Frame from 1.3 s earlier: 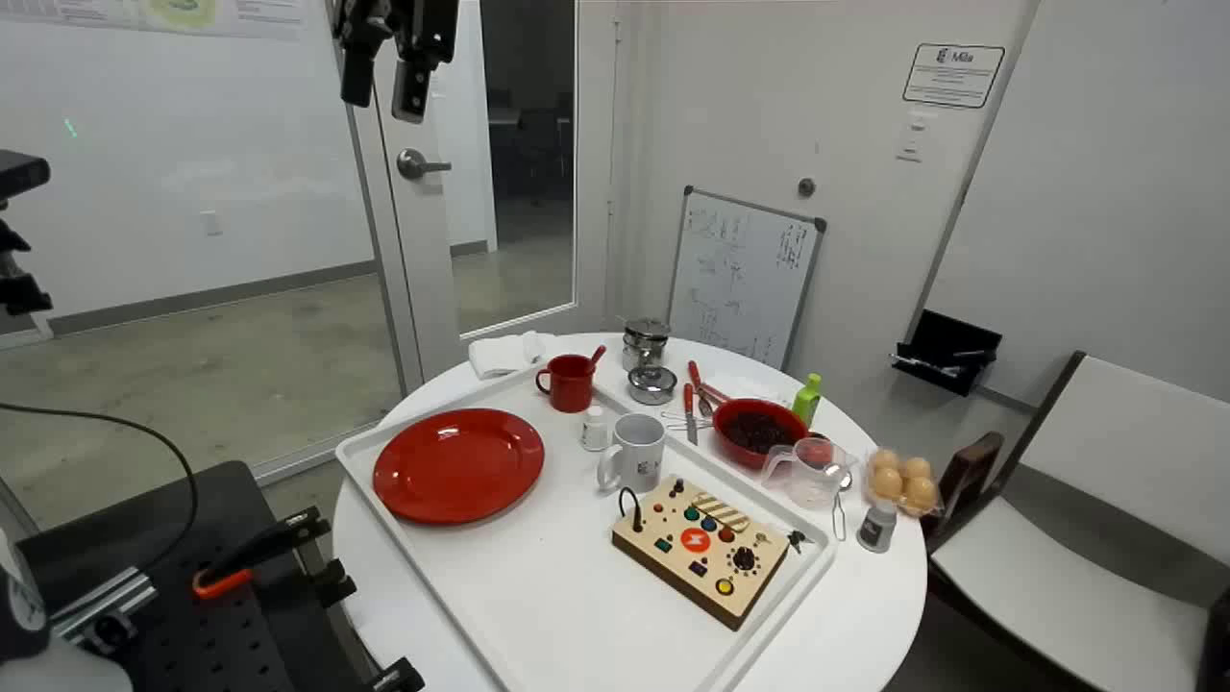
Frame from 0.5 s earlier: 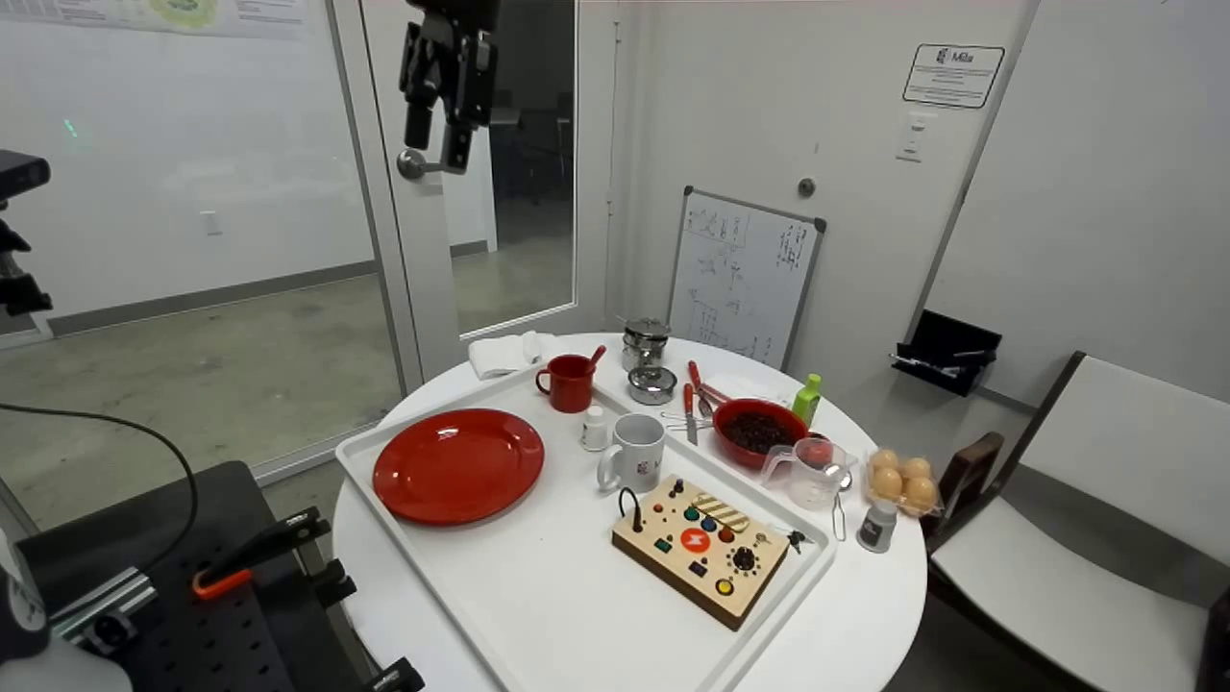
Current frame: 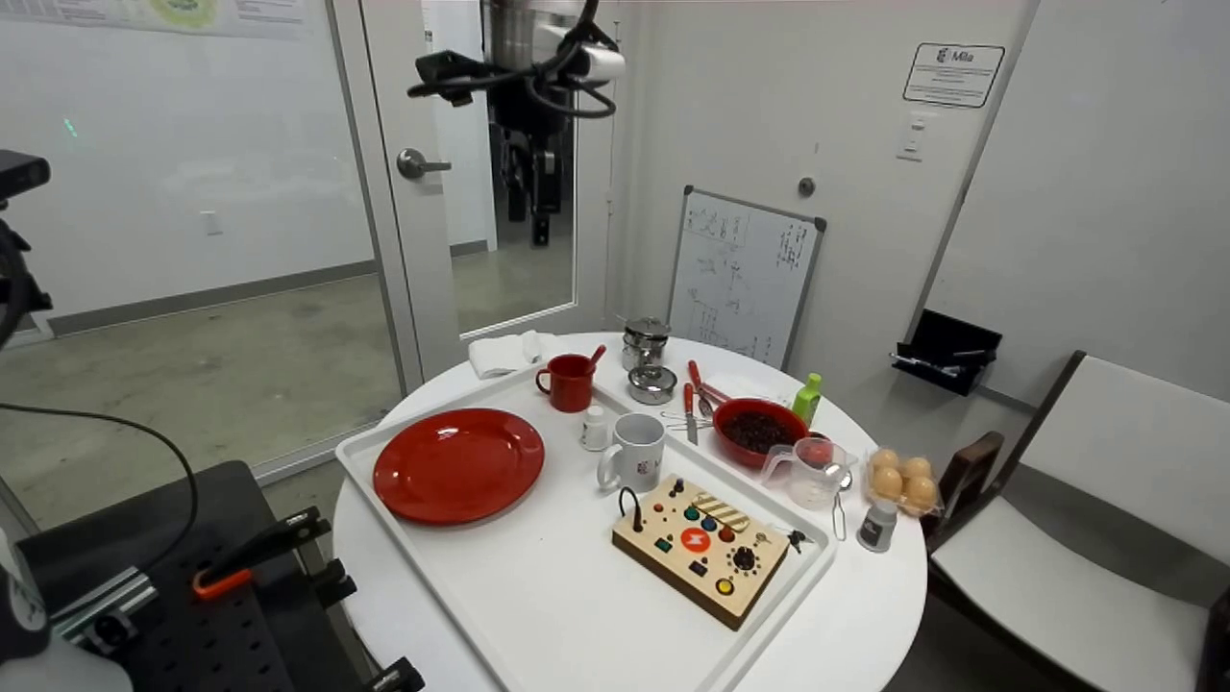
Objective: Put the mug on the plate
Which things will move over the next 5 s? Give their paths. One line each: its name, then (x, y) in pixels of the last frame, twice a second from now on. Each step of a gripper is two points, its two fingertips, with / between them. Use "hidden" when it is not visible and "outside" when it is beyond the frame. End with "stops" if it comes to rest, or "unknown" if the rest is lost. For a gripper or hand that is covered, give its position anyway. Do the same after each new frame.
gripper: (542, 248)/(520, 224) (565, 320)/(552, 294) (565, 322)/(551, 296) (610, 357)/(584, 328) (643, 397)/(599, 372) (648, 416)/(604, 392) (645, 420)/(601, 395) (642, 429)/(600, 405) (639, 446)/(608, 426) (628, 446)/(620, 441) (627, 444)/(623, 441)

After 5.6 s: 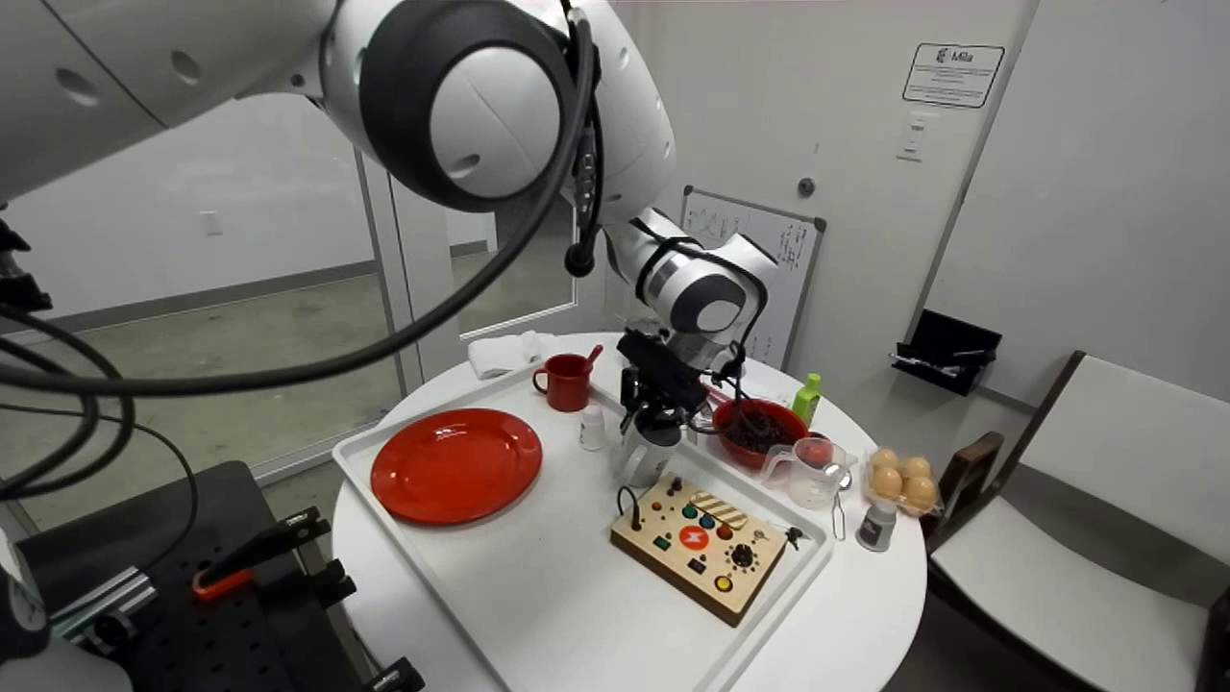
white mug: (644, 450) (628, 441) (627, 435) (624, 430) (609, 426) (589, 420) (562, 416) (523, 420) (498, 427) (491, 426) (488, 433)
gripper: (629, 441)/(625, 437) (612, 432)/(608, 428) (604, 427)/(600, 423) (605, 422)/(601, 418) (594, 415)/(590, 411) (573, 408)/(569, 404) (547, 404)/(543, 400) (511, 403)/(507, 398) (486, 412)/(483, 407) stops

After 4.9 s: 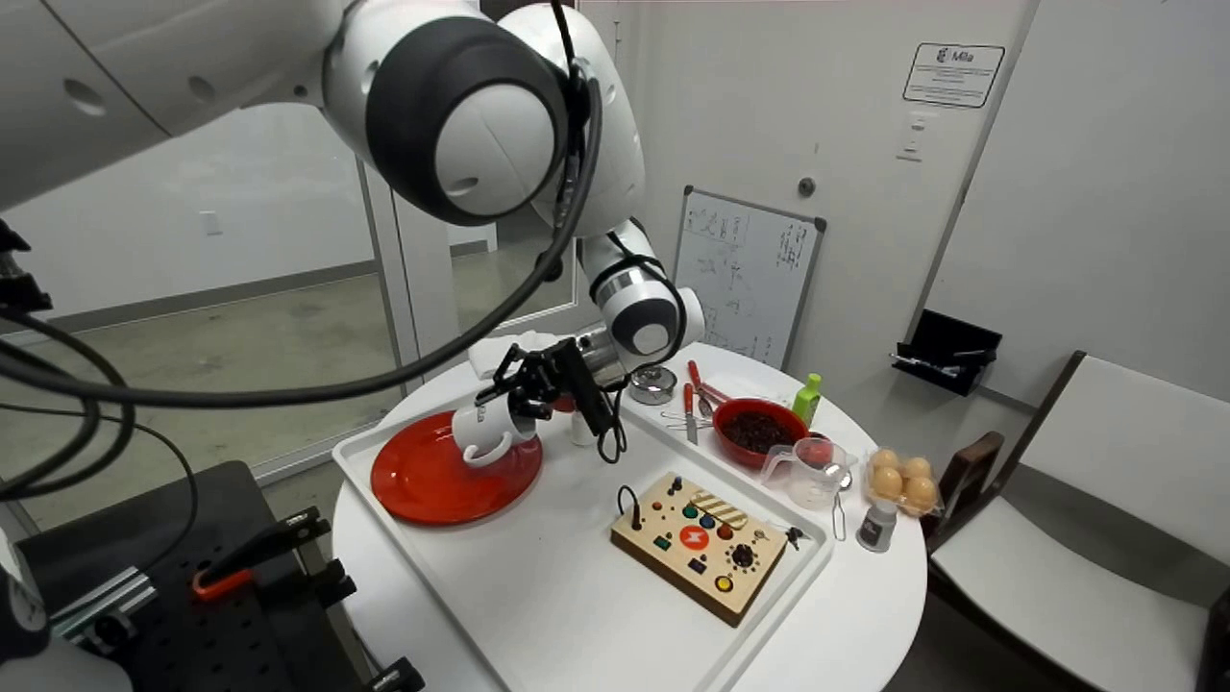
white mug: (490, 429) (484, 444) (482, 450) (483, 450) (484, 450) (478, 457) stops
gripper: (479, 414)/(476, 409) (473, 427)/(470, 421) (472, 432)/(469, 427) (473, 430)/(471, 425) (474, 430)/(472, 425) (481, 441)/(471, 419) (494, 452)/(473, 403) (517, 457)/(492, 409) (541, 452)/(512, 407) (571, 449)/(537, 407) (620, 417)/(578, 385)

